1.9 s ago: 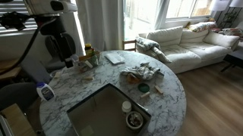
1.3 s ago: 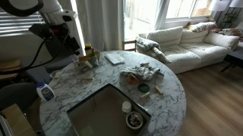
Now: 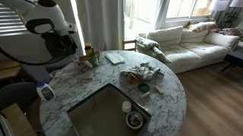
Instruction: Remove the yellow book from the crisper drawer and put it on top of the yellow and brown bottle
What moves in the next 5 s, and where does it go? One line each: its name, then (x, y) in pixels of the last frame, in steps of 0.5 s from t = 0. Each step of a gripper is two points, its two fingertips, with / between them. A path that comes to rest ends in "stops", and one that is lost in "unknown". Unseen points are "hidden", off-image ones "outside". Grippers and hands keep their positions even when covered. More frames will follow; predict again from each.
yellow book: (89, 59) (89, 59) (89, 59) (89, 59) (89, 59) (89, 59) (89, 57) (89, 55) (88, 50) (88, 44) (88, 40)
gripper: (75, 51)/(66, 45) (83, 57)/(78, 50) (84, 55)/(79, 48) (83, 56)/(79, 50) (84, 59)/(81, 53) (84, 59)/(82, 57) (84, 58)/(83, 57) (83, 53)/(82, 53) (82, 48)/(81, 47) (82, 43)/(81, 43) (82, 39)/(81, 38)

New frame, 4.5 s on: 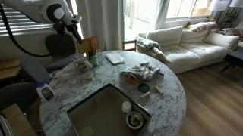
yellow book: (88, 45) (89, 41) (86, 36) (88, 38) (89, 40) (89, 42) (89, 44) (89, 44) (91, 45) (94, 47) (98, 48)
gripper: (82, 43)/(81, 43) (82, 39)/(82, 39) (79, 33)/(79, 33) (81, 35)/(81, 34) (83, 38)/(82, 37) (82, 42)/(82, 41) (82, 47)/(82, 46) (82, 47)/(81, 46) (82, 47)/(82, 46) (83, 47)/(83, 46) (84, 49)/(83, 43)

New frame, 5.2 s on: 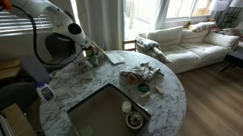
gripper: (84, 49)/(83, 42) (84, 47)/(83, 45) (91, 46)/(90, 39) (92, 47)/(91, 38) (93, 48)/(94, 39) (94, 50)/(95, 42) (95, 50)/(97, 43) (96, 49)/(97, 45) (96, 49)/(96, 46) (97, 48)/(97, 47) (98, 44)/(98, 43)

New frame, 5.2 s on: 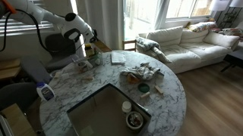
yellow book: (102, 46) (98, 43) (95, 42) (93, 43) (93, 43) (92, 43) (91, 43) stops
gripper: (98, 41)/(98, 40) (93, 35)/(93, 34) (89, 36)/(90, 36) (87, 40)/(88, 39) (85, 42)/(85, 41) (84, 44)/(83, 43) (82, 47)/(82, 46) (81, 47)/(81, 46) (80, 48)/(79, 47) stops

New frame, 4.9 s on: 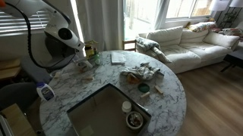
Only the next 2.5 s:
gripper: (78, 48)/(78, 47) (78, 48)/(78, 47) (78, 51)/(77, 45) (83, 52)/(81, 43) (91, 47)/(86, 38) (92, 43)/(85, 34)

